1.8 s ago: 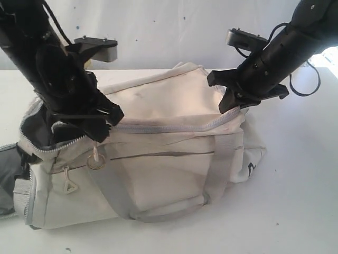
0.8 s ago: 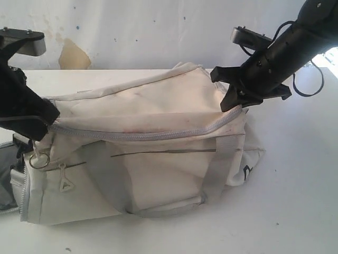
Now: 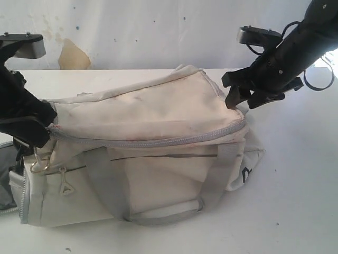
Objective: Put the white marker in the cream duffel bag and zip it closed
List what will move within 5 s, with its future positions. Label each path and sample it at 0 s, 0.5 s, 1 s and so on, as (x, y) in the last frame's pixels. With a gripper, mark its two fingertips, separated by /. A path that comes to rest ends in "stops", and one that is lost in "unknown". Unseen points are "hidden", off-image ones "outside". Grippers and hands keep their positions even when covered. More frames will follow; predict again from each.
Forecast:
robot's left gripper: (44, 144)/(44, 145) (45, 145)/(46, 145) (45, 145)/(45, 145) (50, 145)/(50, 145) (50, 144)/(50, 145) (55, 142)/(55, 142) (57, 138)/(58, 138) (63, 138)/(64, 138) (56, 130)/(57, 130) (48, 124)/(49, 123) (38, 127)/(39, 127)
robot's right gripper: (225, 106)/(245, 106) (194, 92)/(215, 87) (131, 116)/(143, 98) (81, 138)/(93, 115) (74, 147)/(87, 124) (73, 147)/(86, 126) (77, 144)/(82, 134) (65, 143)/(79, 125) (74, 139)/(79, 132) (80, 135)/(82, 133) (89, 137)/(90, 134)

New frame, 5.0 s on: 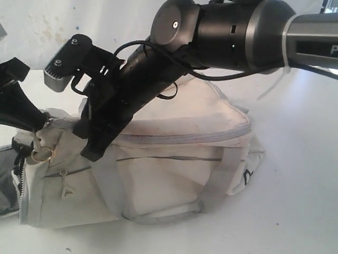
cream duffel bag: (132, 147) (147, 151) (146, 150) (144, 147) stops
robot's left gripper: (38, 127)/(39, 127) (24, 118)/(24, 117) (52, 135)/(68, 126) (63, 152)/(83, 141) (72, 134)/(94, 126) (80, 129)/(87, 126) (80, 129)/(87, 126) (80, 130)/(87, 127) (80, 146)/(87, 144) (82, 148)/(83, 148) (56, 131)/(57, 130)
robot's right gripper: (89, 137)/(90, 134) (120, 141)/(120, 139) (115, 133)/(117, 131) (102, 127)/(103, 126) (101, 127)/(102, 125) (101, 127)/(102, 125) (101, 127)/(102, 125) (101, 127)/(102, 125) (101, 129)/(103, 127) (101, 129)/(103, 128) (111, 136)/(113, 134)

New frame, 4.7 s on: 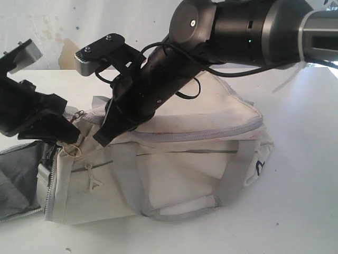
cream duffel bag: (144, 146) (142, 145) (140, 145) (138, 145) (137, 143) (136, 142) stops
robot's left gripper: (78, 142)/(79, 142) (44, 116)/(45, 116) (45, 100)/(46, 100) (36, 104)/(37, 103) (48, 93)/(49, 93) (61, 79)/(62, 78) (53, 86)/(54, 86) (49, 81)/(50, 81) (49, 85)/(50, 84) (49, 88)/(50, 87) (49, 88)/(50, 87)
robot's right gripper: (104, 130)/(105, 129) (108, 132)/(109, 130) (101, 130)/(102, 128) (102, 134)/(119, 121) (95, 135)/(119, 114) (58, 133)/(81, 107) (61, 135)/(82, 109) (60, 133)/(83, 105) (57, 148)/(75, 121) (66, 143)/(83, 116) (67, 137)/(82, 110)

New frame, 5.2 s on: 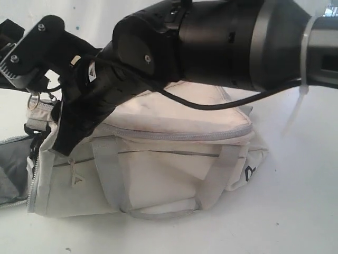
cream duffel bag: (134, 143) (134, 143) (132, 146) (130, 146) (126, 148) (122, 150) (118, 152) (120, 154) (125, 155) stops
robot's left gripper: (49, 88)/(49, 88) (49, 88)/(49, 88) (40, 99)/(41, 98) (16, 104)/(18, 103) outside outside outside (10, 81)/(11, 80) outside/(25, 66) outside/(15, 69) outside/(7, 89)
robot's right gripper: (61, 127)/(77, 100) (58, 140)/(76, 115) (70, 131)/(72, 127) (80, 123)/(83, 120) (93, 128)/(94, 125) (101, 132)/(103, 128) (115, 128)/(117, 125) (136, 113)/(138, 111) (152, 126)/(165, 116) (146, 129)/(178, 116) (210, 121)/(227, 117)

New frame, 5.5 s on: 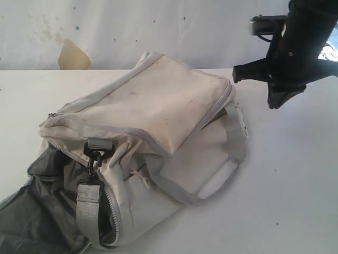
robot's left gripper: outside/(0, 95) outside outside outside outside outside outside outside outside outside outside
robot's right gripper: (269, 107)/(270, 107) (314, 103)/(314, 103) (329, 104)/(329, 104) (320, 97)/(320, 97) outside outside outside outside outside outside outside

